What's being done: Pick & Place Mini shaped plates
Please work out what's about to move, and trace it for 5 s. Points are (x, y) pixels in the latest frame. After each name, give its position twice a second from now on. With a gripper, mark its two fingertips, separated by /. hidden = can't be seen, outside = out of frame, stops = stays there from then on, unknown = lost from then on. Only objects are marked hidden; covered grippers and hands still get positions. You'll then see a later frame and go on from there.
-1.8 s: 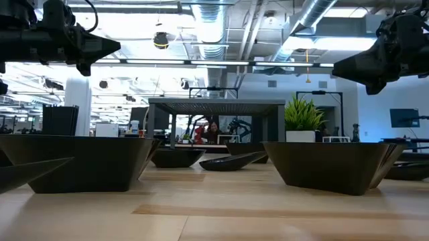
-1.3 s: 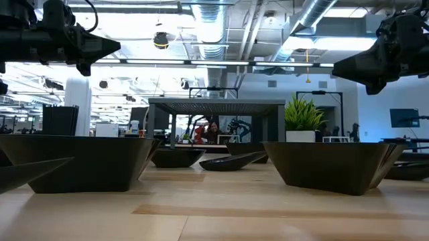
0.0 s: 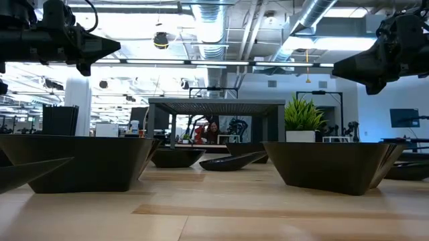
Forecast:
robot's left gripper: (120, 47)/(120, 47) (120, 47)/(120, 47) (120, 47)/(120, 47) (120, 47)/(120, 47) (120, 47)/(120, 47) (119, 42)/(119, 42) (128, 45)/(126, 39) (134, 103)/(133, 98) (101, 143)/(105, 142) (107, 145)/(110, 143) (109, 153)/(113, 151)
robot's right gripper: (334, 69)/(332, 73) (334, 69)/(332, 73) (334, 69)/(332, 73) (334, 69)/(332, 73) (334, 64)/(332, 70) (333, 58)/(331, 65) (331, 37)/(330, 44) (319, 17)/(316, 25) (272, 24)/(272, 32) (252, 38)/(253, 43) (249, 46)/(252, 51)

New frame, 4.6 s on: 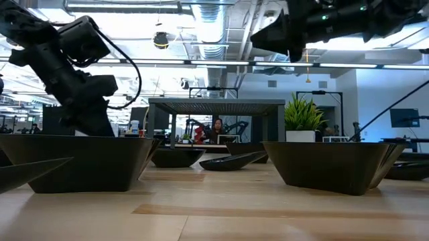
mini black teardrop plate: hidden hidden (159, 116) (183, 78) (179, 90) (178, 94) stops
robot's left gripper: (108, 144)/(112, 141) (116, 150)/(118, 148) (154, 104)/(154, 104) (173, 68)/(173, 68) (168, 90)/(169, 90) (177, 47)/(178, 44) (132, 37)/(126, 27) outside outside outside outside

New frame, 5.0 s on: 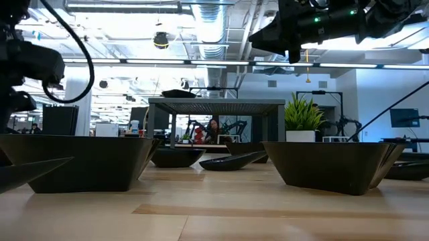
mini black teardrop plate: (7, 158) (7, 158) (7, 158) hidden (153, 49) (171, 67) (181, 81) (183, 86) (182, 90) stops
robot's left gripper: outside outside outside (4, 113)/(3, 113) (153, 47)/(153, 47) (162, 70)/(162, 69) (167, 85)/(167, 85) (170, 83)/(171, 83) (169, 83)/(173, 81) (179, 77)/(181, 76) (164, 65)/(166, 66)
robot's right gripper: (249, 40)/(251, 45) (249, 40)/(251, 45) (249, 40)/(251, 45) (249, 40)/(251, 45) (248, 37)/(251, 43) (248, 39)/(251, 44) (248, 39)/(251, 44) (248, 39)/(251, 44) (248, 39)/(251, 44) (248, 39)/(251, 44) (212, 51)/(215, 54)

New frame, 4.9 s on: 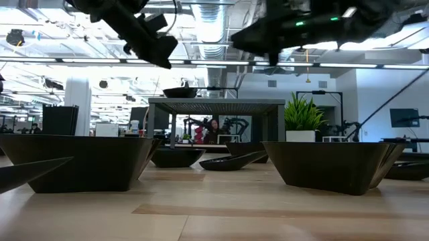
mini black teardrop plate: (180, 94) (180, 94) (180, 94) (181, 94) (195, 95) stops
mini black teardrop plate: (180, 92) (180, 92) (180, 92) (181, 93) (195, 94) stops
mini black teardrop plate: (177, 158) (177, 158) (177, 158) (177, 158) (177, 158) (177, 158) (177, 158) (177, 158) (179, 135) (182, 97) (186, 59)
robot's left gripper: (167, 66)/(170, 67) (170, 73)/(171, 73) (171, 89)/(171, 89) (173, 92)/(174, 92) (178, 83)/(178, 83) (168, 66)/(168, 66) (159, 61)/(160, 61) (154, 49)/(154, 48) stops
robot's right gripper: (227, 42)/(229, 47) (181, 69)/(181, 69) (183, 91)/(183, 91) (187, 92)/(187, 92) (186, 92)/(186, 92) (186, 65)/(186, 65) (182, 73)/(182, 76) (169, 123)/(167, 123) (165, 150)/(165, 148) (180, 155)/(180, 155) (201, 58)/(201, 58)

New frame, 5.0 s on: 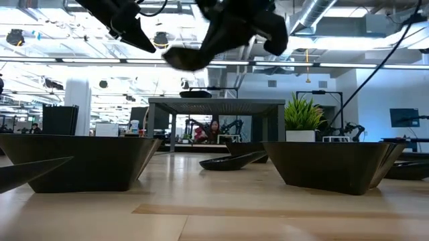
mini black teardrop plate: (186, 59) (191, 70) (196, 81) (199, 88) (198, 90) (194, 92) stops
robot's right gripper: (201, 58)/(201, 58) (205, 80)/(205, 80) (206, 85)/(205, 84) (207, 86)/(205, 82) (213, 90)/(211, 87) (210, 85)/(208, 82) (204, 81)/(202, 78) (236, 22)/(233, 21) (314, 87)/(311, 89) (357, 160)/(352, 157) (344, 142)/(340, 139)

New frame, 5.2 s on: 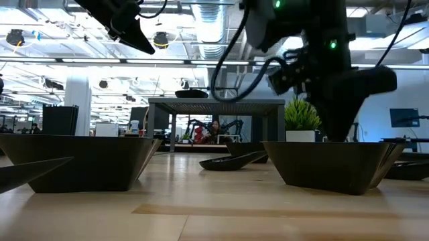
mini black teardrop plate: hidden hidden hidden (278, 107) (245, 101) (212, 96) (192, 92) stops
robot's right gripper: (337, 147)/(332, 144) (326, 166)/(323, 162) (312, 154)/(312, 153) (248, 71)/(248, 71) (204, 52)/(204, 52) (196, 70)/(196, 70) (198, 78)/(199, 78) (194, 78)/(197, 78) (232, 84)/(233, 83) (237, 97)/(236, 96) (239, 106)/(238, 105)

